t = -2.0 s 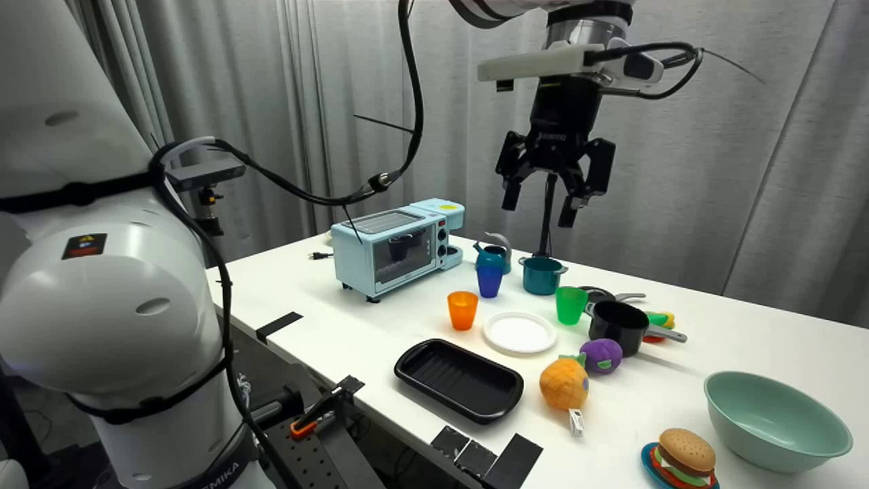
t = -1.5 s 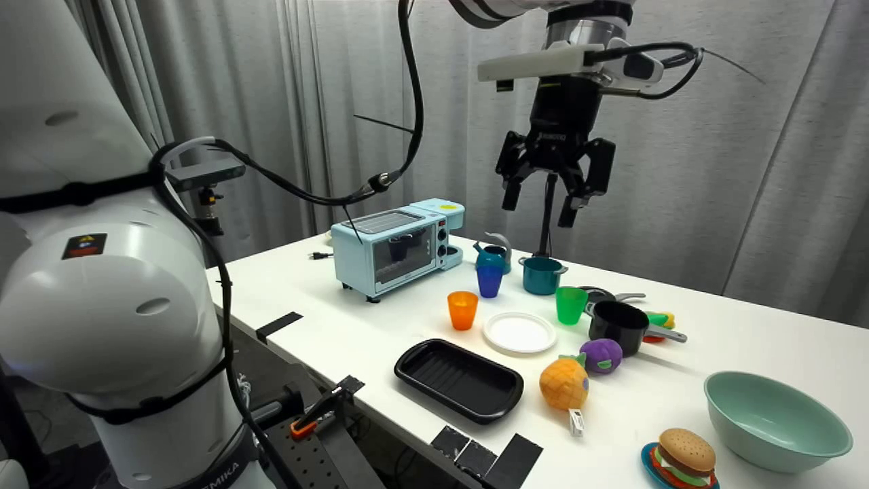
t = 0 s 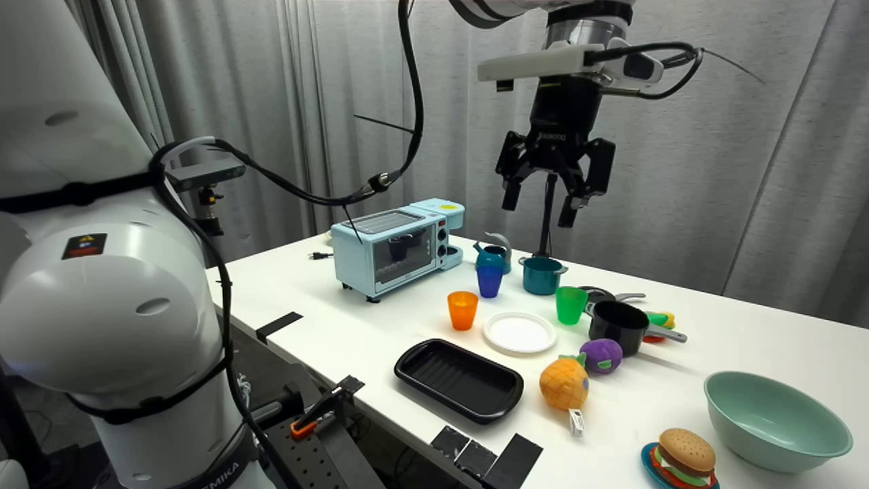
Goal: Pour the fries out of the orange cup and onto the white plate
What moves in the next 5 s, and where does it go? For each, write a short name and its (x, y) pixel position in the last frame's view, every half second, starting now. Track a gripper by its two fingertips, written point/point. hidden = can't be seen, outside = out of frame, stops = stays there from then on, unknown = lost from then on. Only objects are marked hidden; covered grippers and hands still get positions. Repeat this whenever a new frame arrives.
gripper: (566, 226)/(513, 211) (566, 226)/(513, 211) (548, 227)/(498, 214) (531, 209)/(481, 201) (537, 203)/(484, 197) (537, 204)/(484, 197) (511, 214)/(466, 210) (473, 231)/(437, 226) (469, 238)/(435, 233) (470, 242)/(435, 237) (465, 261)/(431, 257)

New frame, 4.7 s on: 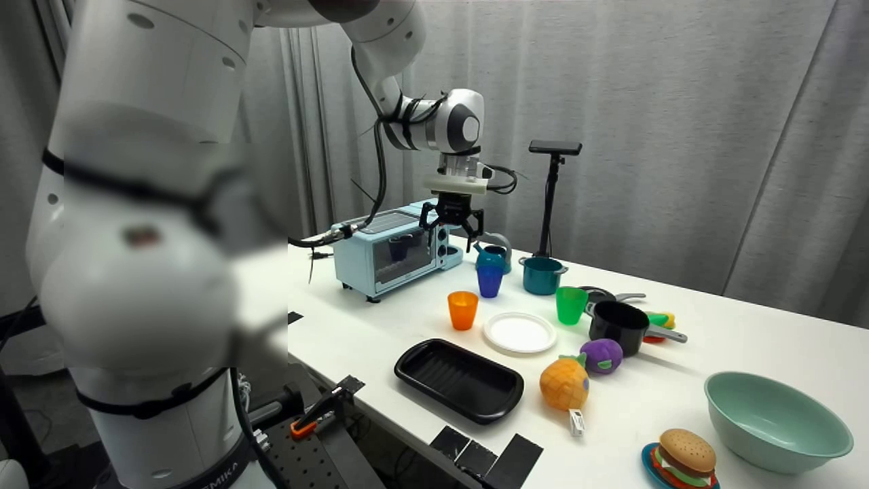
orange plastic cup: (463, 310) (463, 310) (463, 310) (463, 310) (462, 310) (459, 311) (460, 310) (465, 302) (494, 295) (518, 286) (525, 280)
yellow toy fries: hidden hidden hidden hidden hidden hidden hidden hidden (493, 295) (517, 285) (524, 280)
gripper: (467, 251)/(433, 247) (464, 269)/(430, 264) (461, 288)/(428, 282) (459, 298)/(426, 292) (455, 305)/(430, 300) (447, 306)/(441, 304) (450, 302)/(449, 301) (454, 293)/(452, 293) (483, 286)/(481, 285) (506, 278)/(504, 277) (515, 271)/(513, 270)

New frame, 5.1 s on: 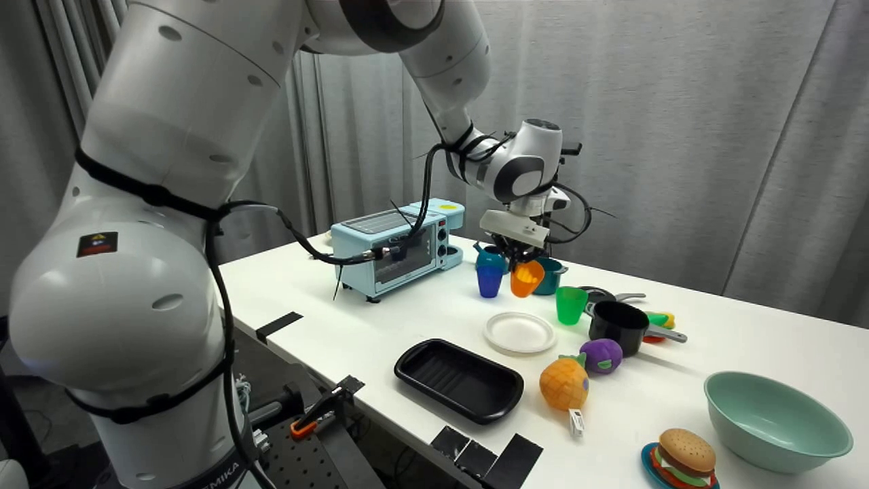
orange plastic cup: (527, 278) (511, 281) (517, 284) (531, 280) (538, 274) (540, 276) (541, 279) (537, 281) (528, 282) (518, 282) (504, 261)
gripper: (514, 271)/(512, 270) (497, 274)/(495, 274) (499, 282)/(498, 282) (520, 276)/(519, 276) (524, 270)/(522, 271) (526, 278)/(525, 278) (530, 281)/(528, 282) (521, 279)/(520, 280) (522, 276)/(521, 276) (509, 281)/(508, 281) (495, 253)/(493, 252)

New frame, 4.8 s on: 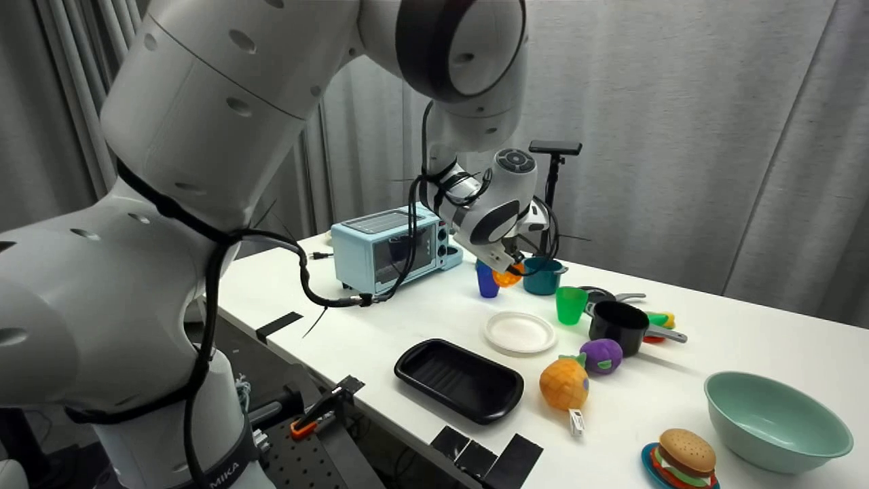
orange plastic cup: (506, 269) (499, 251) (494, 251) (494, 249) (495, 249) (502, 255) (523, 268) (534, 259) hidden hidden hidden
gripper: (496, 265)/(495, 264) (492, 244)/(490, 243) (489, 242)/(488, 240) (491, 239)/(490, 237) (492, 240)/(491, 239) (492, 241)/(492, 240) (519, 256)/(518, 255) (520, 249)/(519, 247) (525, 245)/(524, 243) (521, 247)/(521, 245) (523, 252)/(523, 250)

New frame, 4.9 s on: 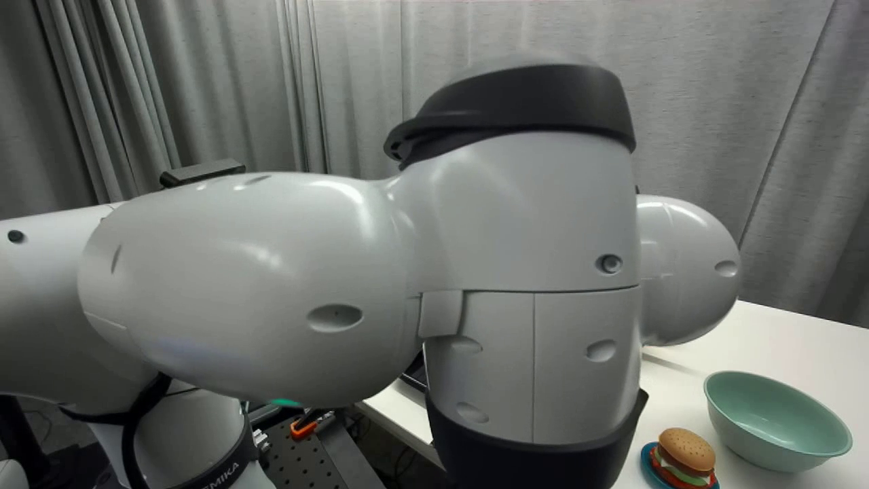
gripper: (522, 251)/(522, 249) (526, 252)/(526, 250) (534, 241)/(534, 239) (539, 235)/(539, 233) (531, 227)/(531, 226) (531, 226)/(531, 224) (521, 235)/(521, 233) (512, 237)/(512, 235) (512, 249)/(512, 248) (519, 264)/(519, 262) (529, 256)/(529, 255)

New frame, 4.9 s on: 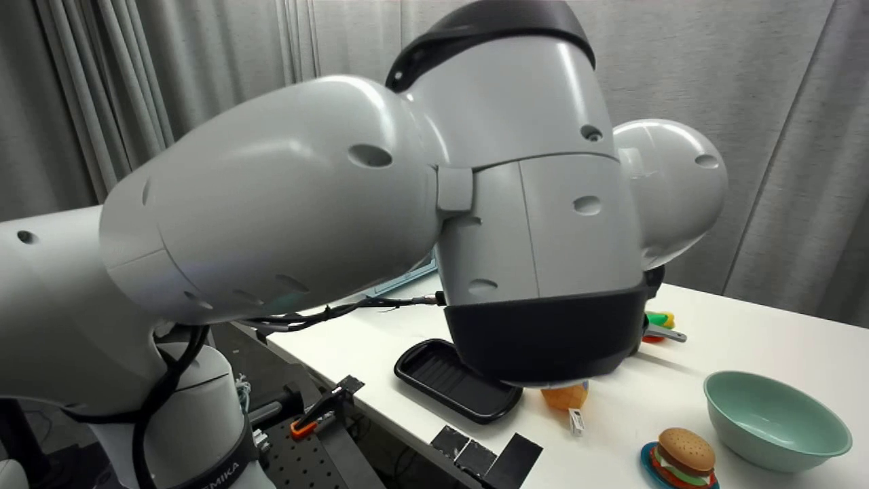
gripper: (531, 259)/(531, 257) (516, 248)/(516, 247) (519, 259)/(519, 257) (527, 260)/(527, 258) (529, 253)/(529, 252) (532, 244)/(532, 243) (533, 244)/(533, 243) (525, 241)/(525, 239) (533, 236)/(533, 234) (534, 229)/(533, 227) (527, 227)/(527, 226)

